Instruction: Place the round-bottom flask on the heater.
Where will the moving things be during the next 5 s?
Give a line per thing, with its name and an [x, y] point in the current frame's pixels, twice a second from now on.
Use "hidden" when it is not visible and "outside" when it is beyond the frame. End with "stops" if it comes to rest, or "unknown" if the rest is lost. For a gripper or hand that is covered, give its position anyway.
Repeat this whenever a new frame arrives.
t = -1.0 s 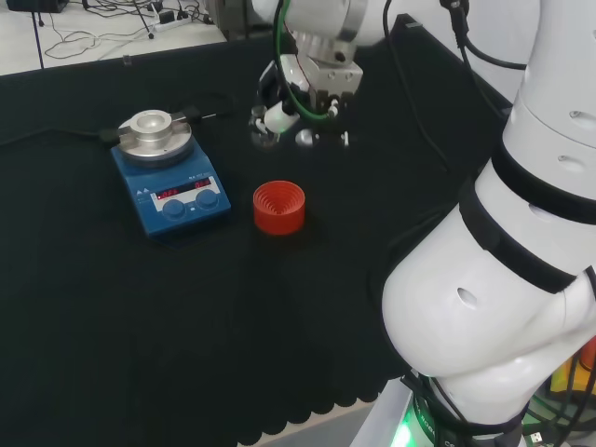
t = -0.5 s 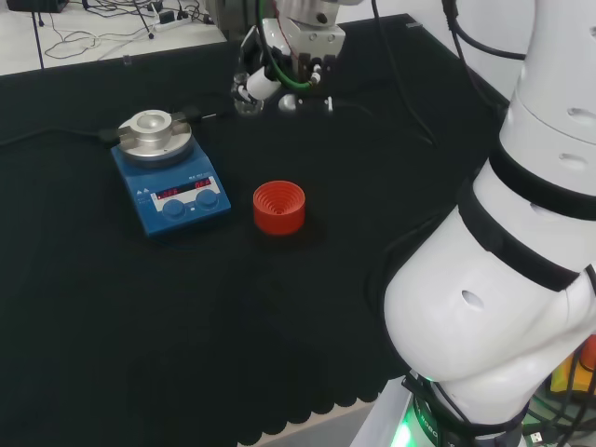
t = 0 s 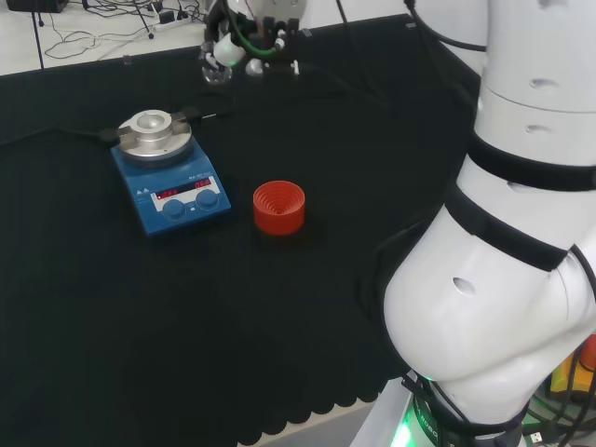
clear glass round-bottom flask: [215, 66] [193, 79] [171, 91] [153, 103] [153, 107] [150, 101] [148, 103] [149, 105] [152, 110] stops
robot's hand: [217, 56] [181, 63] [157, 83] [150, 92] [151, 98] [150, 95] [149, 87] [152, 97] stops

